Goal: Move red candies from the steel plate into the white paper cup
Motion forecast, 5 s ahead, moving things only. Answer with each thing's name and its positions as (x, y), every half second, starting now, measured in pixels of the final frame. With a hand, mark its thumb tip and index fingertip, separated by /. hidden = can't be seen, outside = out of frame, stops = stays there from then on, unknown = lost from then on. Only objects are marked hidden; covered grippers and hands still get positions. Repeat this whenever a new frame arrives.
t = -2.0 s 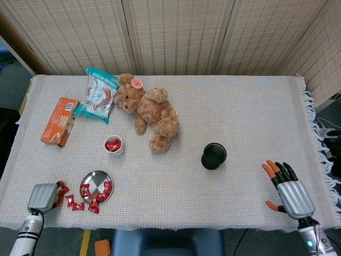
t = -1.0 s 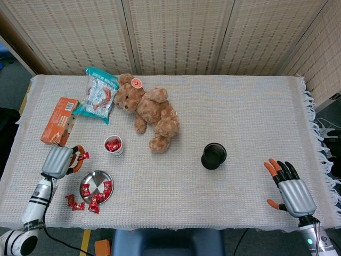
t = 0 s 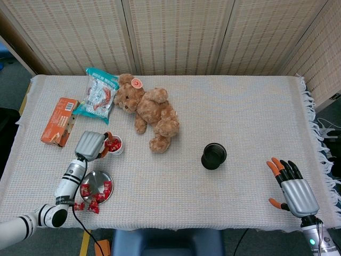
red wrapped candy: hidden hidden (70, 201) (70, 201) (70, 201) (71, 204) (69, 204) (66, 203) (78, 170) (96, 149) (108, 143)
left robot hand: (107, 148)/(111, 139) (110, 151)/(117, 132) (97, 174)/(103, 152) (80, 204)/(84, 183) (72, 209)/(76, 192) (71, 208)/(74, 197) (70, 208)/(72, 198) (68, 207)/(69, 198) (79, 174)/(82, 165) (98, 151)/(100, 143) (110, 146)/(110, 137)
right robot hand: (269, 199)/(267, 162) (269, 200)/(266, 162) (266, 204)/(262, 166) (262, 207)/(257, 170) (263, 206)/(257, 169) (263, 206)/(258, 169) (263, 206)/(258, 168) (264, 205)/(258, 168) (264, 204)/(259, 167) (265, 204)/(261, 166) (267, 202)/(263, 165)

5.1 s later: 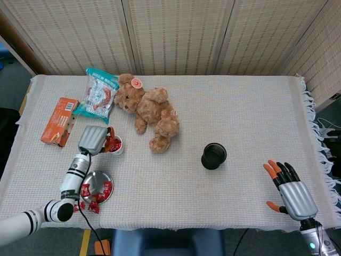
red wrapped candy: (78, 206) (78, 206) (78, 206) (78, 206) (78, 206) (78, 207) (79, 208) (79, 208) (79, 208) (79, 209) (77, 199)
left robot hand: (112, 145)/(112, 136) (111, 145)/(113, 136) (108, 150)/(111, 138) (101, 164)/(106, 150) (85, 196)/(90, 182) (75, 210)/(79, 198) (75, 211)/(77, 202) (75, 211)/(77, 201) (77, 213)/(80, 198) (79, 213)/(80, 205) (79, 202)/(79, 195)
right robot hand: (267, 202)/(264, 164) (267, 202)/(264, 165) (267, 203)/(263, 165) (266, 204)/(262, 166) (263, 206)/(259, 168) (262, 207)/(257, 170) (263, 207)/(257, 170) stops

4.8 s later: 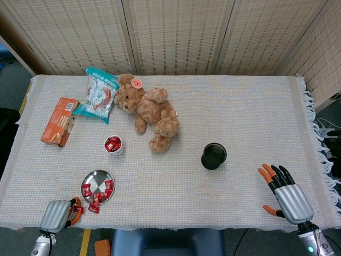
red wrapped candy: (78, 209) (76, 183) (95, 147) (110, 142) (112, 142) (111, 144) (109, 146) stops
left robot hand: (79, 212)/(79, 205) (78, 187)/(77, 180) (96, 150)/(97, 143) (111, 146)/(111, 138) (113, 145)/(114, 137) (114, 145)/(116, 134) (113, 147)/(115, 136) (112, 150)/(113, 141) (111, 152)/(113, 141) (110, 152)/(114, 142) (112, 154)/(116, 143)

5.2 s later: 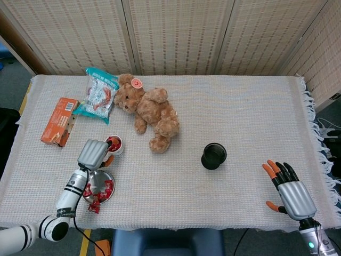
red wrapped candy: (94, 209) (94, 209) (94, 209) (94, 209) (93, 209) (92, 209) (91, 209) (88, 189) (96, 162) (108, 144) (112, 141)
left robot hand: (112, 156)/(117, 143) (102, 173)/(108, 158) (92, 202)/(98, 188) (91, 213)/(97, 202) (91, 215)/(95, 206) (89, 213)/(92, 205) (88, 212)/(90, 204) (85, 193)/(86, 185) (94, 166)/(95, 158) (108, 148)/(109, 141) (113, 146)/(114, 139)
right robot hand: (266, 202)/(263, 165) (265, 203)/(261, 166) (263, 206)/(258, 168) (262, 207)/(257, 170) (262, 207)/(257, 170) (263, 207)/(257, 170) (263, 206)/(258, 169) (264, 205)/(259, 168) (266, 202)/(262, 165) (267, 201)/(264, 163) (268, 201)/(265, 163)

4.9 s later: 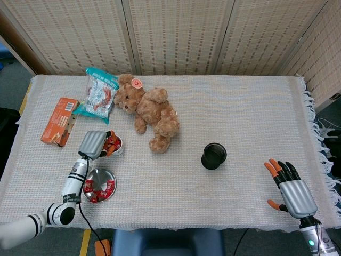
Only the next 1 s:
left robot hand: (113, 146)/(114, 139) (112, 145)/(114, 137) (86, 170)/(90, 150)

